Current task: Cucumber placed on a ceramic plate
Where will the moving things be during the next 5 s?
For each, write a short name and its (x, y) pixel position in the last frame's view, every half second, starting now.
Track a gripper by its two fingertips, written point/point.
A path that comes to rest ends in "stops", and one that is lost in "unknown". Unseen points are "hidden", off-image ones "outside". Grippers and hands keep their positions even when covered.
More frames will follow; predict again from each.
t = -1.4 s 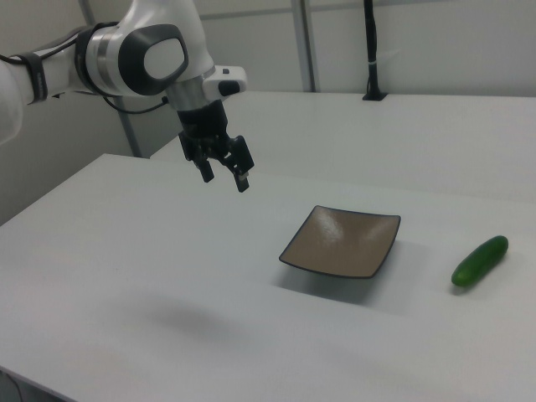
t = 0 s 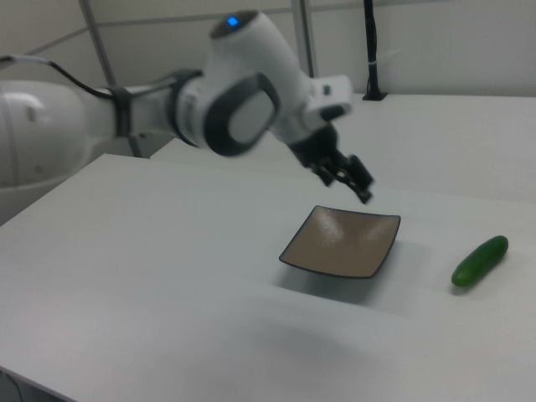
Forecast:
green cucumber: (480, 261) (480, 261) (480, 261) (482, 260) (485, 259) (478, 245) (454, 208) (396, 210) (349, 222) (341, 232) (333, 243)
gripper: (367, 199)/(333, 184) (436, 229)/(400, 215) (472, 247)/(436, 233) (495, 275)/(457, 259) (487, 278)/(469, 271) (489, 264)/(472, 257) (462, 217)/(445, 211) (395, 220)/(380, 215) (346, 233)/(331, 228) (349, 236)/(323, 229) (329, 236)/(296, 228)

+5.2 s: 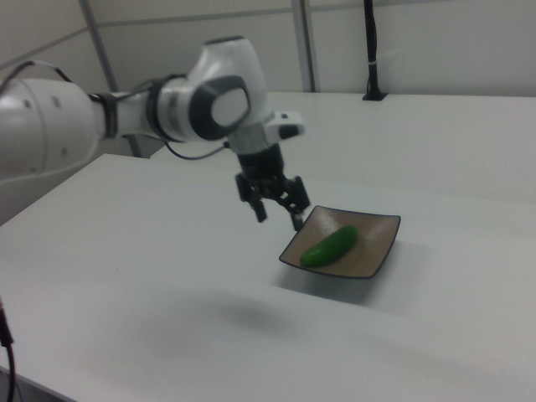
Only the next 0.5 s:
gripper: (301, 230)/(268, 223) (241, 196)/(208, 184)

